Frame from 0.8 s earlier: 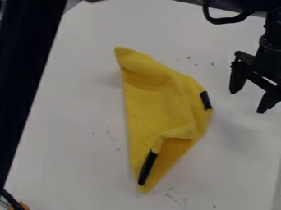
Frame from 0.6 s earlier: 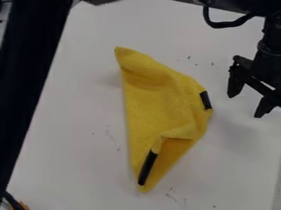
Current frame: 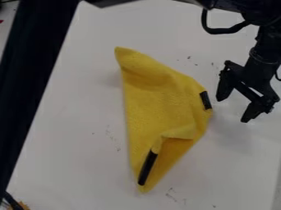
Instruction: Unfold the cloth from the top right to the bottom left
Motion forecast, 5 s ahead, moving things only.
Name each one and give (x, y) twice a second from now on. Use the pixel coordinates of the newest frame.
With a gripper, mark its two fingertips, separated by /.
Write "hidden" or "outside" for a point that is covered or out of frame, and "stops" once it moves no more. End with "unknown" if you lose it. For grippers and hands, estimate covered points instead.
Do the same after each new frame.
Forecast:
yellow cloth: (159, 113) (159, 113) (159, 113) (159, 113) (157, 115) (156, 116) (155, 118) (153, 118) (153, 118) stops
black robot gripper: (219, 100)/(244, 121) (191, 91)/(217, 113) (182, 100)/(208, 119) (179, 109)/(204, 126) (176, 110)/(200, 126) (173, 110)/(195, 125) (169, 110)/(191, 124) (166, 111)/(192, 127) (167, 116)/(188, 129) (172, 122)/(181, 126) (145, 113)/(152, 115)

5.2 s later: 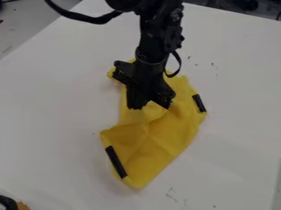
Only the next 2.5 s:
yellow cloth: (151, 121) (134, 126) (115, 127) (99, 129) (89, 135) (88, 136)
black robot gripper: (130, 108)/(138, 109) (83, 117)/(90, 120) (61, 118)/(68, 121) (41, 120)/(48, 123) (29, 133)/(36, 135) (13, 123)/(41, 133)

